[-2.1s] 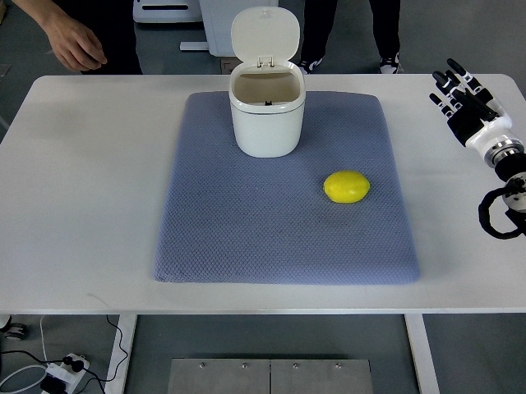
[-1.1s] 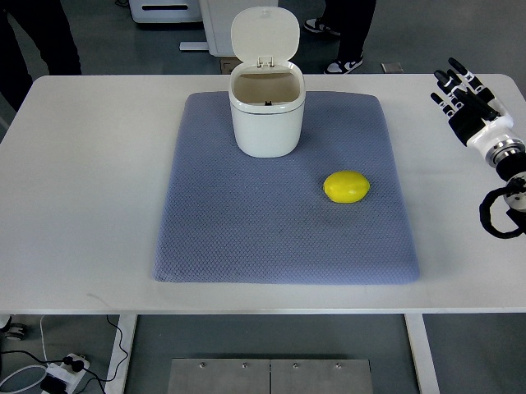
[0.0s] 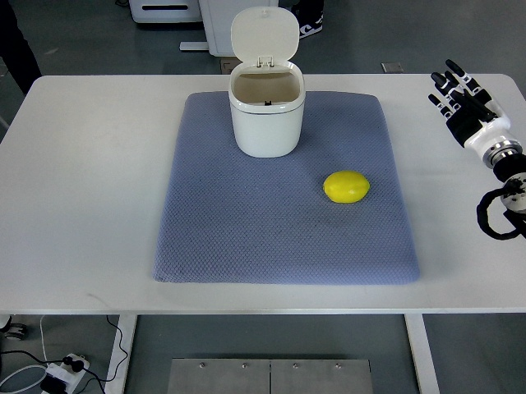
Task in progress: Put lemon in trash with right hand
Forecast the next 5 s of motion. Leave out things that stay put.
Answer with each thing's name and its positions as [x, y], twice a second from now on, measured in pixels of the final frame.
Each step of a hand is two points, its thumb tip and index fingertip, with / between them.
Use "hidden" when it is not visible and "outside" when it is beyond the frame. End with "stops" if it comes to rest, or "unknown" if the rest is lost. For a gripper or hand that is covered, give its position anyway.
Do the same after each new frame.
black and white robot hand: [432, 74]/[447, 61] [430, 79]/[444, 67] [416, 97]/[428, 75] [393, 129]/[402, 99] [395, 145]/[400, 107] [382, 167]/[385, 125] [367, 190]/[369, 147] [352, 196]/[354, 154] [347, 199]/[349, 158] [347, 201]/[349, 161] [347, 199]/[347, 163]

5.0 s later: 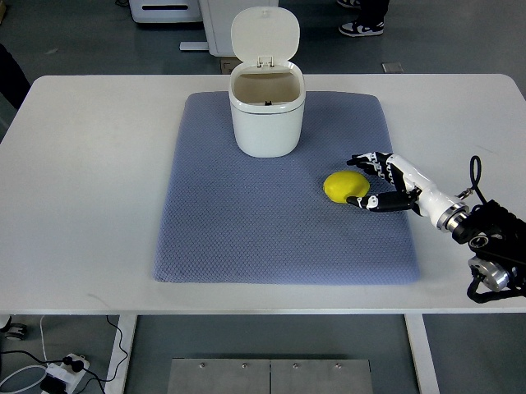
yellow lemon: [347, 187] [347, 187] [344, 188] [344, 185] [346, 179] [396, 123] [415, 88] [359, 71] [307, 66] [276, 67] [265, 69]
black and white robot hand: [347, 199]/[347, 163] [345, 198]/[343, 164] [341, 197]/[339, 167] [341, 194]/[339, 165] [342, 189]/[340, 159] [393, 132]/[392, 102] [412, 96]/[411, 65] [356, 78]/[354, 48] [303, 73]/[302, 43] [270, 73]/[270, 46] [259, 74]/[259, 47]

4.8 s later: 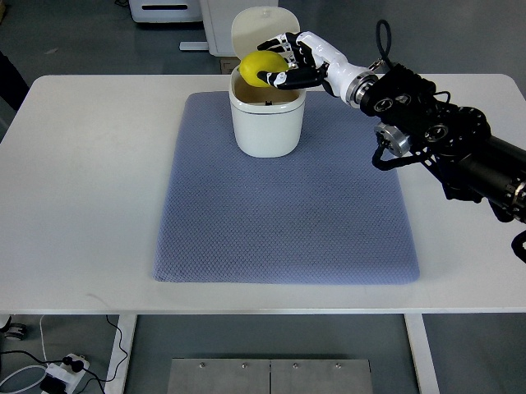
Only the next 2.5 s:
black and white robot hand: [258, 75]/[257, 48] [261, 73]/[262, 47] [259, 86]/[259, 47] [263, 94]/[262, 49] [299, 104]/[297, 56] [340, 110]/[337, 62]

